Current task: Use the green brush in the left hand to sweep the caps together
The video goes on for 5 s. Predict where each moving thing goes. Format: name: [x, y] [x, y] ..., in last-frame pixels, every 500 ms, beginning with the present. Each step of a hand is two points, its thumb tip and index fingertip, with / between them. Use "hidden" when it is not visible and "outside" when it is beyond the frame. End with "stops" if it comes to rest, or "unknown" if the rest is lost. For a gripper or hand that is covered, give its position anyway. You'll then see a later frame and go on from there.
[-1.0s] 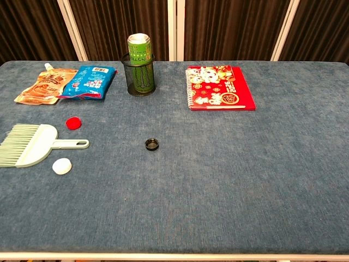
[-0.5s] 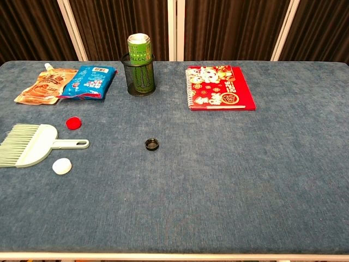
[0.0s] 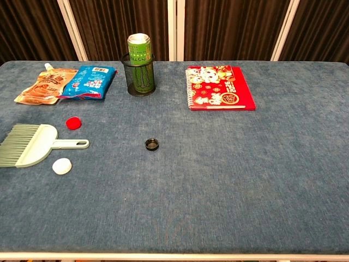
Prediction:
pale green brush: [36, 145] [36, 145] [36, 145] [36, 145] [36, 145] [38, 144] [37, 123] [44, 96] [83, 112] [123, 115] [121, 106]
red bottle cap: [74, 123] [74, 123] [74, 123] [74, 123] [74, 123] [74, 123] [74, 123] [74, 123] [79, 125] [110, 133] [110, 133]
left robot hand: outside [52, 129]/[67, 100] [63, 146]/[76, 124] [64, 151]/[73, 134] [65, 150]/[72, 137] [66, 147]/[73, 133] [61, 116]/[65, 102] [61, 80]/[61, 67] [104, 100]/[106, 88] [141, 102]/[146, 88] [140, 92]/[143, 78]

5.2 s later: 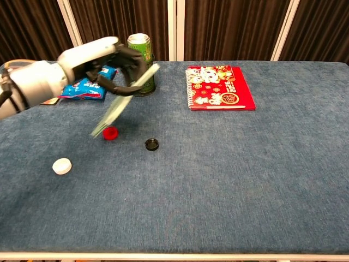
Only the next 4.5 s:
pale green brush: [120, 103] [125, 122] [142, 116] [77, 112] [56, 133] [87, 137] [125, 129] [143, 118] [110, 122] [61, 133]
red bottle cap: [110, 133] [121, 137] [146, 140] [146, 140] [146, 140] [146, 140] [146, 140] [150, 137] stops
white bottle cap: [62, 166] [62, 166] [62, 166] [62, 166] [62, 166] [86, 160] hidden [144, 146] stops
left robot hand: [140, 88]/[142, 75] [148, 110]/[150, 97] [164, 101]/[164, 87] [95, 91]/[92, 78] [74, 109]/[71, 96] [106, 113]/[102, 101] [146, 106]/[142, 95] [165, 96]/[161, 85] [131, 107]/[137, 85] [80, 125]/[99, 90]

